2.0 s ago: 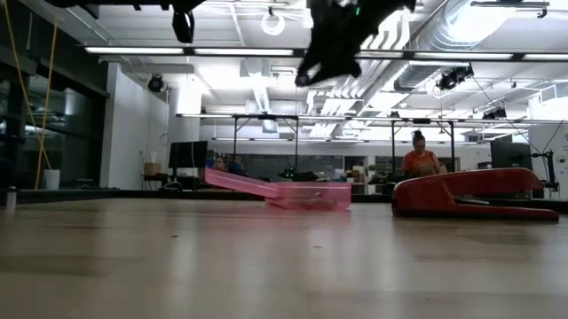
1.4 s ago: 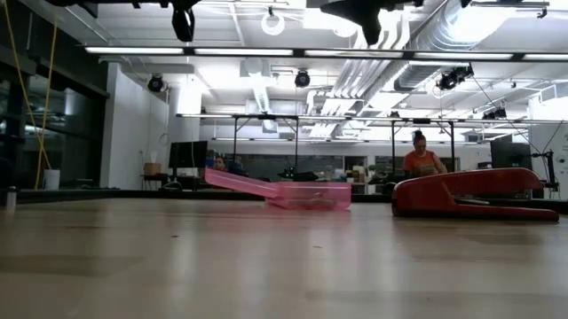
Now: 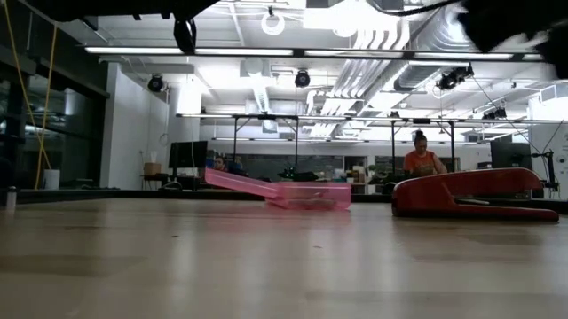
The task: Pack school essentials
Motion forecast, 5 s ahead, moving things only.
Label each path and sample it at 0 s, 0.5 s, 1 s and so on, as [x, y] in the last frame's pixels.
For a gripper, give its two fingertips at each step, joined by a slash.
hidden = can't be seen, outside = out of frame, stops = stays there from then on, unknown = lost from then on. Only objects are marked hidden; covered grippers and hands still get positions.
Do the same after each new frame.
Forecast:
small pale eraser: hidden hidden hidden hidden hidden [321, 30] [321, 76] [321, 133] [321, 180] [320, 188] [318, 197]
robot's left gripper: outside outside outside outside outside outside outside outside outside outside [232, 14]/[232, 14]
robot's right gripper: [523, 49]/[551, 81] outside outside outside outside [338, 52]/[338, 52] [316, 22]/[316, 22] [312, 82]/[312, 82] [321, 179]/[323, 179] [318, 148]/[323, 153] [335, 10]/[331, 27]

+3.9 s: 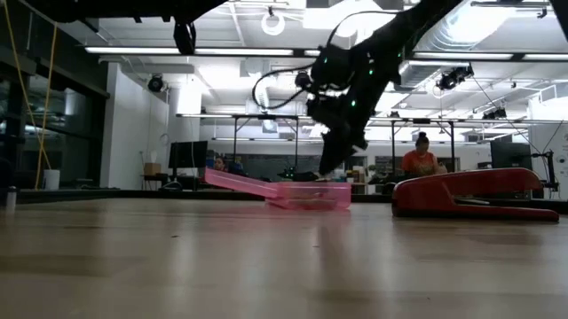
small pale eraser: [321, 178] [320, 187] [319, 195] [318, 200] stops
robot's left gripper: outside outside [232, 14]/[232, 14] [232, 17]/[232, 17] [221, 54]/[225, 44] [79, 143]/[89, 140] outside/[11, 202] outside outside/[2, 227] outside outside
robot's right gripper: [323, 171]/[324, 172] [319, 166]/[324, 168] [327, 29]/[324, 46] [340, 1]/[335, 19] [338, 14]/[334, 31] [339, 20]/[335, 39] [339, 24]/[336, 42] stops

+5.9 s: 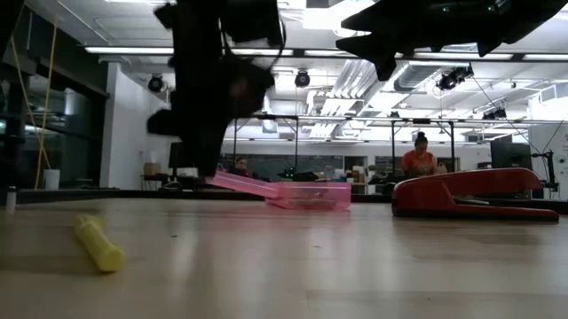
yellow highlighter: [98, 243] [99, 243] [99, 243] [126, 238] [184, 190] [237, 72] [244, 29] [257, 26] [275, 28] [296, 31] [328, 33]
robot's left gripper: [219, 181]/[219, 181] [170, 140]/[150, 131] [188, 194]/[113, 193] [176, 243]/[128, 250] [193, 210]/[190, 210] [256, 72]/[256, 72] [248, 26]/[248, 26] [277, 29]/[277, 29] [294, 30]/[294, 29] [293, 33]/[294, 29] [239, 4]/outside
robot's right gripper: [340, 28]/[336, 45] [340, 31]/[337, 48] [338, 36]/[336, 53] [338, 39]/[337, 55] [338, 40]/[337, 57] [337, 38]/[336, 54] [336, 24]/[334, 41] [307, 14]/[307, 36] [283, 1]/[284, 24] [284, 10]/[284, 14] [323, 17]/[323, 17]

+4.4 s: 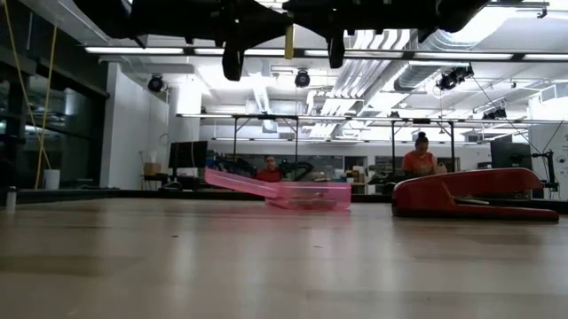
yellow highlighter: [289, 30] [322, 33] [326, 56] [313, 93] [299, 130] [293, 159] [293, 183] [295, 191] [297, 199] stops
robot's left gripper: [293, 30]/[294, 29] [249, 27]/[251, 10] outside outside stops
robot's right gripper: [284, 9]/[284, 12] [317, 17]/[317, 17] [327, 14]/[327, 14] [327, 12]/[327, 13] [291, 88]/[291, 88] [280, 161]/[280, 161] [280, 170]/[283, 172] [281, 162]/[292, 171] [326, 66]/[330, 85] outside/[362, 23] outside/[362, 24]

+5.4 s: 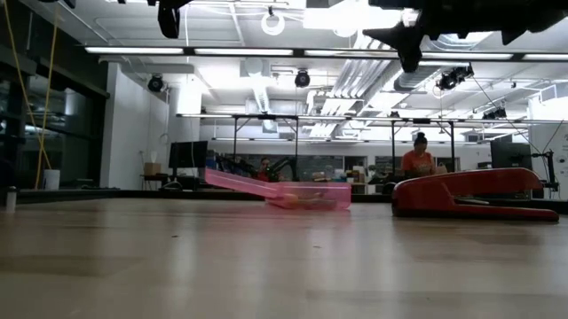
black and white stapler: hidden hidden hidden hidden hidden hidden [360, 33] [351, 46] [316, 103] [307, 168] [304, 180]
robot's right gripper: [368, 4]/[363, 30] outside outside outside outside outside [349, 16]/[349, 29] [349, 15]/[349, 25] [306, 89]/[309, 95] [300, 146]/[305, 152] [296, 160]/[305, 169]

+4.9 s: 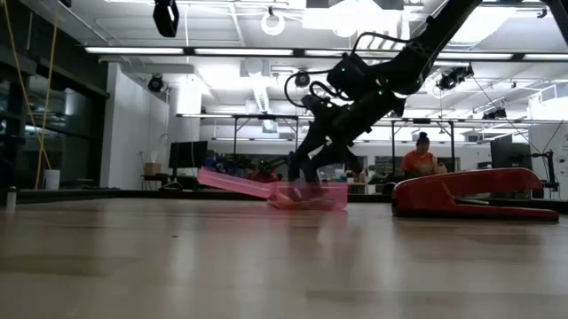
pink translucent pencil case: [280, 191] [280, 191] [280, 191] [268, 191] [256, 191] [251, 191] [244, 191] [245, 191] [260, 191] [270, 191] [270, 191]
yellow highlighter: [289, 200] [289, 200] [289, 200] [279, 201] [268, 202] [260, 202] [247, 203] [248, 203] [268, 202] [280, 201] [280, 201]
black and white stapler: [304, 179] [307, 183] [302, 184] [294, 183] [287, 182] [281, 181] [270, 181] [271, 181] [288, 181] [299, 182] [299, 182]
robot's left gripper: outside outside outside outside outside outside outside outside outside [210, 24]/[210, 24] [224, 142]/[224, 142]
robot's right gripper: [297, 160]/[302, 167] [312, 135]/[325, 150] [323, 126]/[333, 132] [314, 167]/[315, 167] [320, 164]/[320, 164] [306, 169]/[306, 169] [314, 163]/[314, 163] [320, 181]/[320, 181] [331, 182]/[331, 182] [328, 149]/[328, 149] [351, 152]/[351, 152]

